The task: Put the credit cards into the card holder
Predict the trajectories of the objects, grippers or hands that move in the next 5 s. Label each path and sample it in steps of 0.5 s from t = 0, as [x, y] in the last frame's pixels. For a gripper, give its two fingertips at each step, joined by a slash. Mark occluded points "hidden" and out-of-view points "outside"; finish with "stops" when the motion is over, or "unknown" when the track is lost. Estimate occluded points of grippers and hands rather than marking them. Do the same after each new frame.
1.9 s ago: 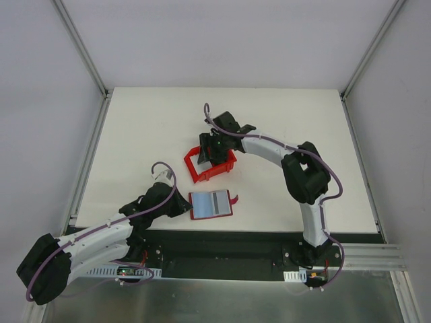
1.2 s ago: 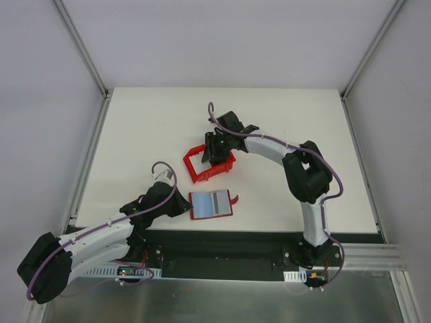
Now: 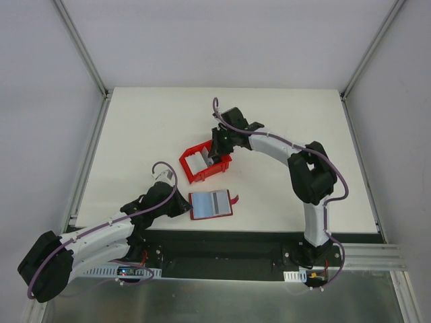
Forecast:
grey credit card: [207, 157] [213, 146] [232, 160] [242, 185] [240, 189] [236, 184] [228, 186] [216, 200] stops
robot's right gripper: [209, 156]/[209, 156] [217, 149]/[217, 149] [230, 152]/[230, 152] [246, 187]/[246, 187] [241, 190]/[241, 190] [241, 191]/[241, 191] [228, 186]/[228, 186] [215, 200]/[215, 200] [215, 203]/[215, 203] [213, 205]/[213, 205] [212, 206]/[212, 206]

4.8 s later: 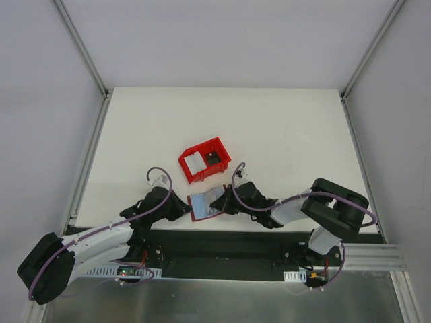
robot's right gripper: [211, 205]/[211, 205] [214, 207]/[214, 207] [207, 209]/[208, 209] [208, 205]/[215, 205] [205, 206]/[212, 205] [206, 207]/[210, 206] [203, 207]/[209, 205] [205, 206]/[209, 205] [206, 205]/[212, 203] [202, 204]/[210, 201] [198, 206]/[207, 203]

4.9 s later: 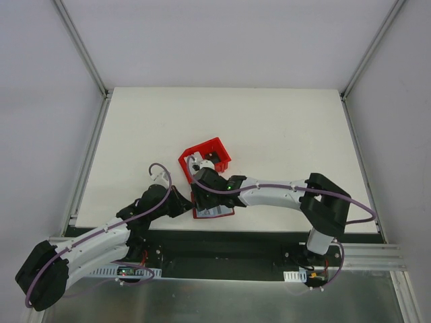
robot's right gripper: [197, 205]/[206, 202] [201, 205]/[207, 203] [205, 205]/[209, 203] [199, 206]/[207, 203] [203, 204]/[208, 202] [200, 206]/[208, 202] [203, 212]/[212, 208] [203, 208]/[211, 204] [201, 210]/[210, 205] [204, 209]/[211, 206] [209, 205]/[214, 202]

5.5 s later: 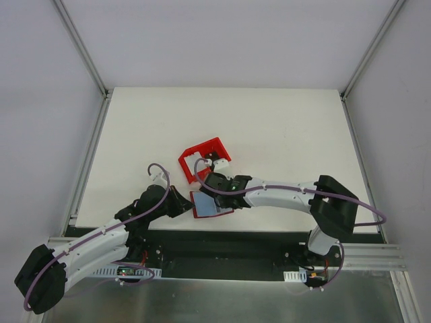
grey credit card: hidden hidden hidden hidden hidden hidden [201, 160] [206, 159] [213, 157] [216, 186] [216, 200]
robot's right gripper: [226, 199]/[231, 198] [215, 183]/[225, 179] [197, 162]/[210, 158] [193, 164]/[206, 161] [193, 162]/[203, 160] [196, 162]/[202, 161] [198, 159]/[201, 159] [203, 154]/[203, 154] [213, 145]/[213, 145] [217, 190]/[217, 190] [217, 199]/[217, 199]

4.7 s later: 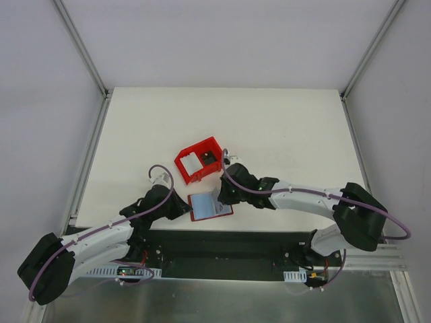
grey credit card: [217, 200] [216, 200] [216, 201] [215, 203] [212, 203] [211, 203] stops
robot's right gripper: [219, 198]/[219, 198] [217, 199]/[217, 199] [217, 200]/[217, 200] [214, 202]/[214, 202] [212, 203]/[212, 203] [209, 203]/[216, 203] [206, 202]/[214, 202] [201, 206]/[207, 205] [206, 202]/[214, 201] [215, 204]/[224, 202] [200, 205]/[210, 202]

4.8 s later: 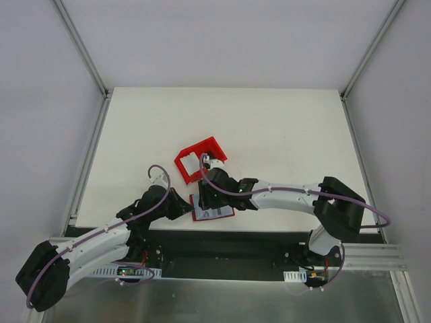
grey credit card: [210, 205] [210, 206] [210, 206] [210, 206] [210, 206] [210, 206] [210, 206] [214, 206] [220, 205] stops
robot's right gripper: [200, 203]/[210, 201] [198, 207]/[208, 204] [198, 208]/[209, 205] [201, 207]/[210, 203] [198, 206]/[208, 202] [198, 209]/[208, 205] [204, 207]/[213, 203] [208, 204]/[218, 200] [224, 204]/[234, 201] [219, 188]/[229, 184] [201, 160]/[213, 156]

